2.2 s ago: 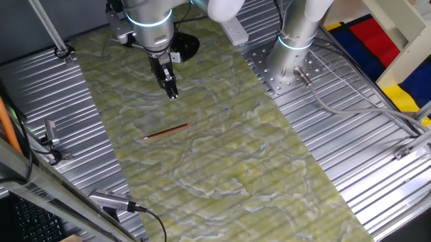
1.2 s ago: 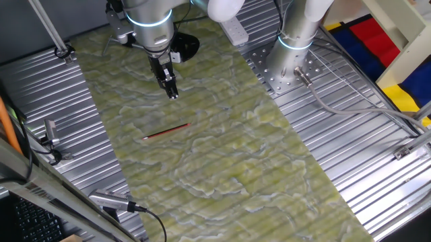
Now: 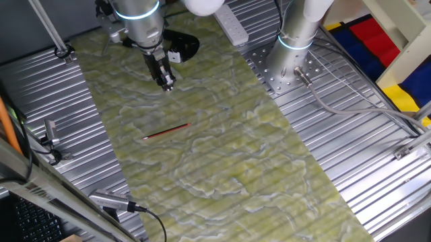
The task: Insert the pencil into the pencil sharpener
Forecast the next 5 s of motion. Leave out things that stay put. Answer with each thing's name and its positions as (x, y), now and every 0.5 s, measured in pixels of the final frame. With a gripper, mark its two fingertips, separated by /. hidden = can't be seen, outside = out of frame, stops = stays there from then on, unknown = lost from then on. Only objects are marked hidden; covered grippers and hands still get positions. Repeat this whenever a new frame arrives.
gripper: (169, 93)/(166, 89) (163, 102)/(163, 102) (161, 116)/(160, 114) (162, 127)/(159, 118) (164, 132)/(161, 123) (165, 134)/(162, 125) (165, 131)/(163, 127) (162, 129)/(161, 124) (163, 131)/(159, 122) (164, 132)/(160, 123) (163, 131)/(161, 126)

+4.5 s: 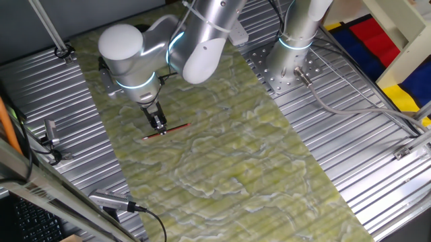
red and black pencil: (167, 131) (167, 131) (167, 131) (167, 131) (167, 131) (167, 131) (166, 131) (166, 130) (166, 130) (166, 128) (164, 122)
gripper: (164, 132)/(160, 123) (163, 131)/(161, 126) (164, 132)/(162, 128) (165, 133)/(163, 129) (165, 134)/(163, 130) (164, 131)/(164, 131) (164, 132)/(164, 131) (165, 134)/(163, 129) (165, 134)/(163, 130) (163, 130)/(163, 129) (163, 126)/(162, 125)

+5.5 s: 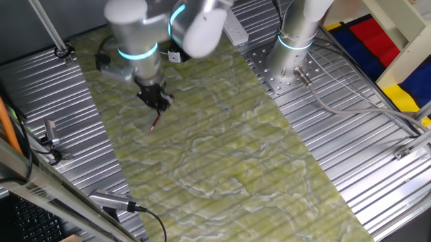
red and black pencil: (162, 112) (161, 93) (162, 89) (164, 83) (165, 81) (166, 79) (167, 77) (168, 75) (169, 74) (170, 70) (172, 68)
gripper: (162, 113)/(160, 113) (161, 96)/(160, 95) (163, 91)/(161, 91) (163, 87)/(162, 87) (165, 83)/(163, 83) (166, 83)/(165, 82) (167, 81)/(166, 81) (169, 80)/(167, 80) (170, 77)/(168, 77) (171, 75)/(169, 75) (172, 72)/(171, 72)

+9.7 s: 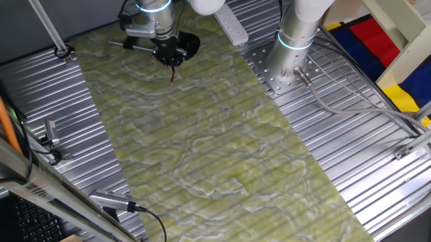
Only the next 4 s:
gripper: (175, 69)/(174, 69) (177, 68)/(175, 67) (178, 66)/(176, 66) (178, 66)/(177, 66) (180, 66)/(175, 66) (179, 66)/(169, 65) (171, 76)/(166, 74) (170, 97)/(169, 97) (173, 112)/(173, 112)

